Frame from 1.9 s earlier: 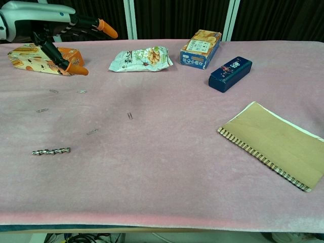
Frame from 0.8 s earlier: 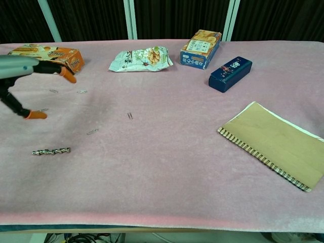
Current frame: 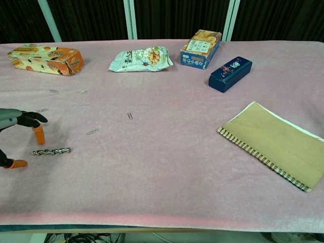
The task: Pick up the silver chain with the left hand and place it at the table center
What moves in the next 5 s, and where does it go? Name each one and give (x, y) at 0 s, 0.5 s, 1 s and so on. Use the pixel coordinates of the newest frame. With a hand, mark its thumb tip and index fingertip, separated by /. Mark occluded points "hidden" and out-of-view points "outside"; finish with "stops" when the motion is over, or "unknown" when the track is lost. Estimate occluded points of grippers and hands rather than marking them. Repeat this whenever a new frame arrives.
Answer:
silver magnetic bead chain: (51, 151) (51, 151) (51, 151) (51, 151) (52, 151) (52, 151) (51, 151) (48, 148) (52, 130) (45, 115) (40, 101)
left robot hand: (27, 163)/(42, 144) (31, 151)/(37, 140) (31, 159)/(35, 150) (32, 156)/(35, 148) (35, 156)/(38, 149) (36, 156)/(38, 151) (36, 155)/(37, 150) (32, 149)/(34, 144) (37, 126)/(39, 121) (34, 108)/(36, 104) (31, 94)/(32, 90)

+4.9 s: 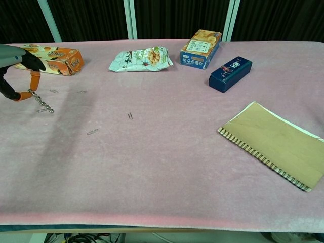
silver magnetic bead chain: (41, 101) (36, 99) (35, 89) (35, 79) (43, 76) (48, 79) (53, 77) (69, 75) (75, 76) (80, 77) (106, 79)
metal paper clip: (43, 110) (41, 111) (40, 101) (40, 91) (48, 87) (52, 90) (58, 89) (74, 88) (80, 90) (84, 89) (110, 91)
metal paper clip: (54, 91) (54, 91) (54, 91) (54, 91) (54, 91) (54, 92) (59, 89) (75, 88) (81, 91) (85, 90) (111, 93)
metal paper clip: (82, 92) (82, 92) (82, 92) (82, 92) (82, 92) (82, 92) (82, 92) (82, 92) (82, 92) (85, 90) (111, 92)
left robot hand: (31, 94)/(33, 90) (28, 92)/(30, 89) (26, 81)/(28, 78) (27, 71)/(28, 68) (35, 68)/(37, 65) (40, 71)/(42, 68) (46, 69)/(48, 66) (63, 67)/(65, 64) (70, 70)/(72, 67) (75, 70)/(76, 67) (100, 71)/(101, 68)

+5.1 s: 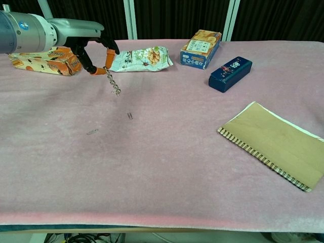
silver magnetic bead chain: (112, 79) (123, 94) (125, 101) (118, 95) (97, 98) (83, 108) (87, 112) (85, 116) stops
metal paper clip: (116, 92) (125, 106) (127, 113) (120, 107) (99, 111) (86, 121) (90, 125) (89, 129) (90, 128) (91, 127) (90, 126)
metal paper clip: (117, 94) (126, 108) (128, 115) (121, 109) (100, 113) (87, 124) (91, 128) stops
metal paper clip: (117, 93) (126, 107) (127, 114) (121, 108) (100, 112) (87, 123) (91, 127) stops
metal paper clip: (130, 116) (130, 116) (128, 117) (124, 113) (101, 117) (89, 127) (91, 130) stops
left robot hand: (106, 71)/(107, 68) (117, 86)/(119, 83) (121, 93)/(123, 90) (113, 86)/(115, 83) (91, 89)/(93, 85) (75, 99)/(78, 96) (80, 103)/(83, 100) (78, 106)/(81, 103) (79, 106)/(82, 103) stops

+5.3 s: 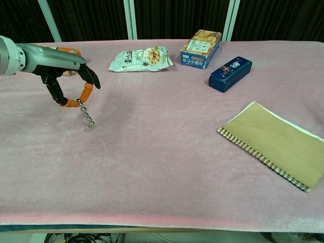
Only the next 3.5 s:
silver magnetic bead chain: (86, 112) (97, 106) (127, 100) (150, 108) (138, 120) (123, 126) (120, 129) (120, 129)
metal paper clip: (89, 124) (101, 118) (131, 113) (154, 121) (144, 132) (134, 133) stops
metal paper clip: (90, 127) (102, 121) (132, 116) (155, 124) (146, 134) (136, 135) stops
metal paper clip: (89, 127) (101, 121) (132, 116) (155, 124) (146, 134) (136, 135) stops
metal paper clip: (89, 129) (101, 123) (131, 119) (154, 127) (145, 136) (134, 137) stops
metal paper clip: (89, 129) (101, 123) (132, 118) (155, 126) (146, 136) (136, 136) stops
left robot hand: (79, 104)/(82, 101) (90, 97)/(93, 94) (119, 92)/(121, 89) (143, 100)/(145, 97) (129, 111)/(132, 109) (109, 116)/(116, 113) (90, 110)/(112, 87) outside

